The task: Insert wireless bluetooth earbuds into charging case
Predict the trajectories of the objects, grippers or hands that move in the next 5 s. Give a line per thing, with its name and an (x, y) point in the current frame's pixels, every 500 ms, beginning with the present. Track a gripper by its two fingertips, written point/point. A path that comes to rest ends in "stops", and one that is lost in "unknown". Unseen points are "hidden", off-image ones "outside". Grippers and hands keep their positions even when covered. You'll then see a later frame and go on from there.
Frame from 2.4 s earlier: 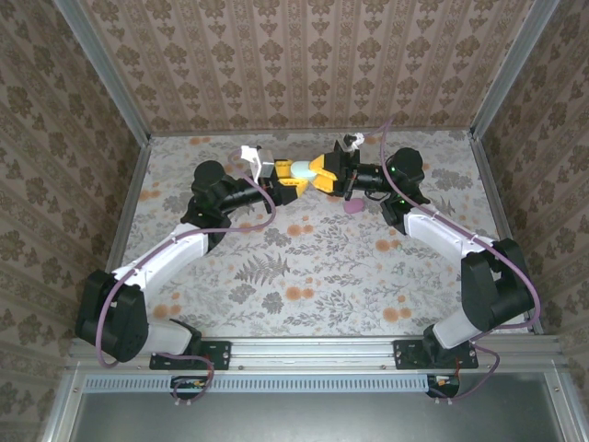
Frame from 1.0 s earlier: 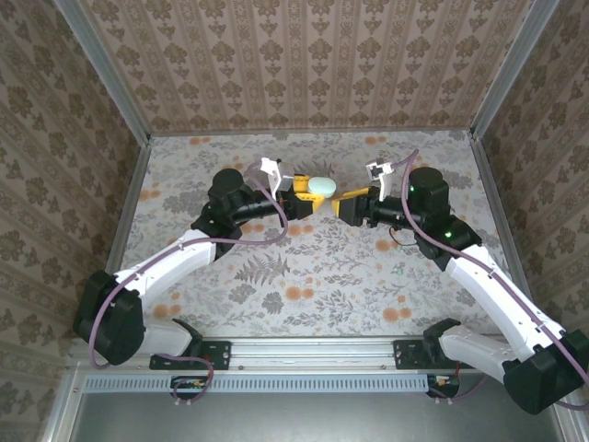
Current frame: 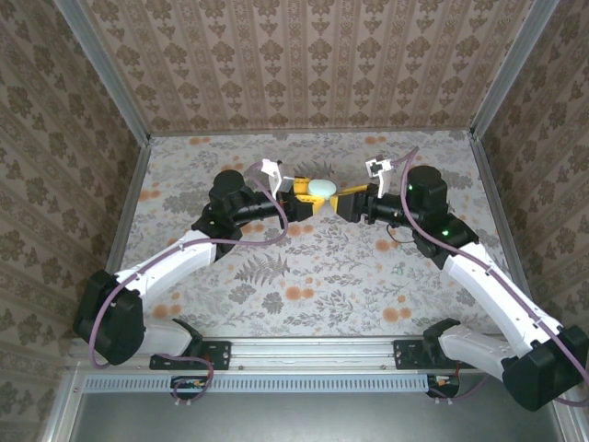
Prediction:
robot's right gripper: (330, 198)/(341, 192) (329, 195)/(340, 190) (331, 188)/(341, 185) (335, 175)/(344, 178) (360, 171)/(370, 175) (401, 233)/(409, 242) (399, 245)/(409, 252) (395, 242)/(404, 247) stops

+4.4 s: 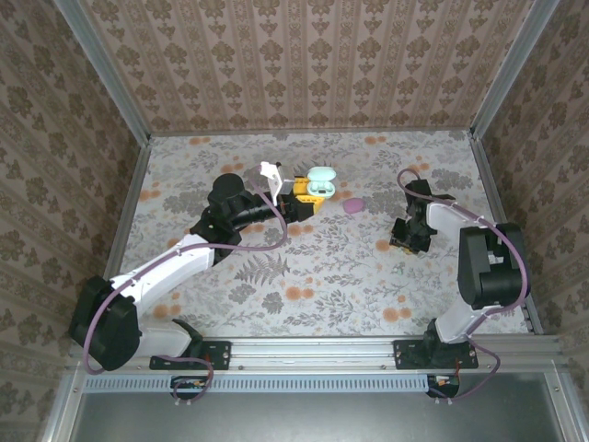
mint green earbud: (399, 247) (399, 247) (399, 247) (400, 249) (401, 250) (390, 237) (366, 212) (357, 197) (356, 191) (348, 189) (341, 189)
robot's right gripper: (394, 244)/(403, 247) (395, 243)/(403, 245) (395, 241)/(404, 244) (394, 246)/(403, 248) (396, 246)/(402, 248) (381, 232)/(387, 234) (356, 200)/(358, 203) (354, 190)/(355, 193) (357, 182)/(358, 184) (348, 181)/(349, 183) (337, 183)/(339, 184)

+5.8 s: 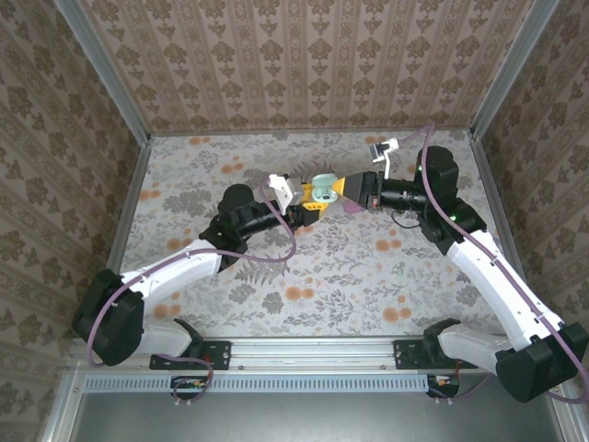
mint green earbud: (331, 191) (327, 193) (321, 193) (319, 192) (317, 192) (316, 191) stops
robot's right gripper: (332, 186)/(334, 187) (327, 188)/(329, 189) (321, 188)/(324, 189) (318, 188)/(322, 188) (316, 187)/(319, 188) (314, 185)/(317, 186) (314, 185)/(319, 185) (315, 184)/(320, 184) (315, 183)/(321, 184) (317, 182)/(324, 183) (326, 180)/(333, 181)

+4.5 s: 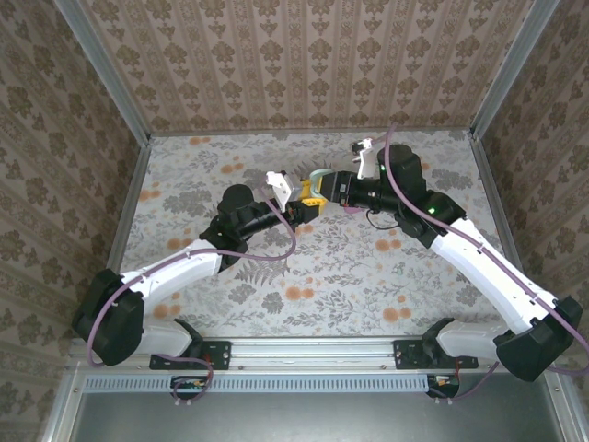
mint green earbud: (399, 270) (399, 270) (399, 270) (399, 270) (399, 270) (399, 270) (394, 267) (380, 259) stops
robot's right gripper: (317, 182)/(324, 183) (325, 180)/(332, 181) (381, 189)/(396, 192) (396, 259)/(409, 266) (395, 262)/(408, 271) (390, 264)/(403, 273) (383, 257)/(395, 265) (363, 247)/(377, 252) (362, 246)/(376, 249) (367, 253)/(379, 255) (366, 253)/(378, 255)

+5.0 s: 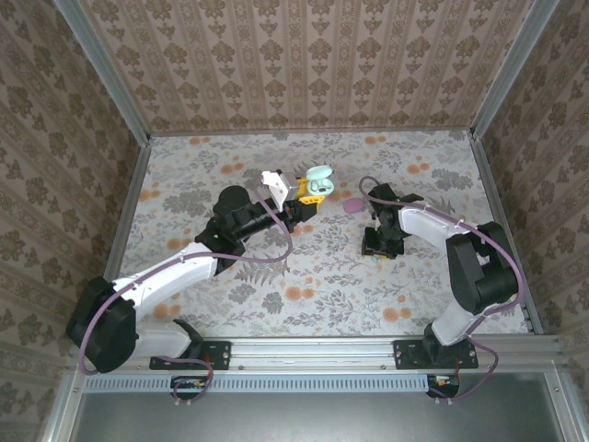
mint green earbud: (376, 259) (376, 259) (376, 259) (376, 259) (376, 258) (377, 258) (377, 258) (377, 246) (369, 219) (362, 201) (345, 196)
robot's right gripper: (366, 253)/(378, 255) (367, 256)/(378, 257) (368, 255)/(379, 256) (371, 255)/(380, 255) (372, 254)/(381, 255) (372, 252)/(380, 252) (373, 253)/(380, 254) (372, 241)/(378, 241) (366, 212)/(372, 212) (359, 189)/(364, 189) (345, 186)/(349, 185)

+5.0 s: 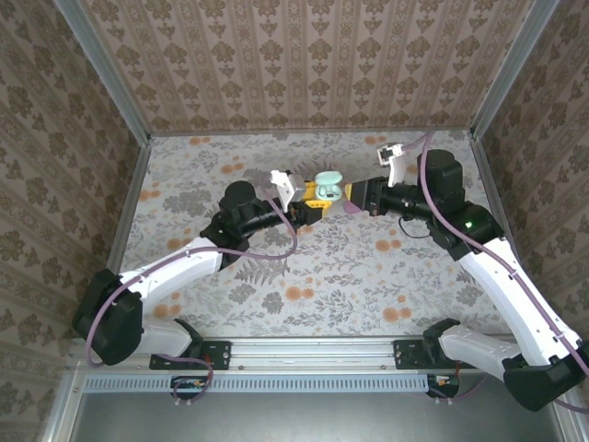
robot's right gripper: (345, 186)/(349, 185) (340, 188)/(345, 187) (336, 189)/(340, 187) (336, 188)/(341, 186) (335, 190)/(340, 188) (335, 190)/(341, 187) (335, 190)/(342, 187) (339, 188)/(348, 184) (359, 175)/(371, 175) (359, 168)/(367, 176) (344, 168)/(352, 178)

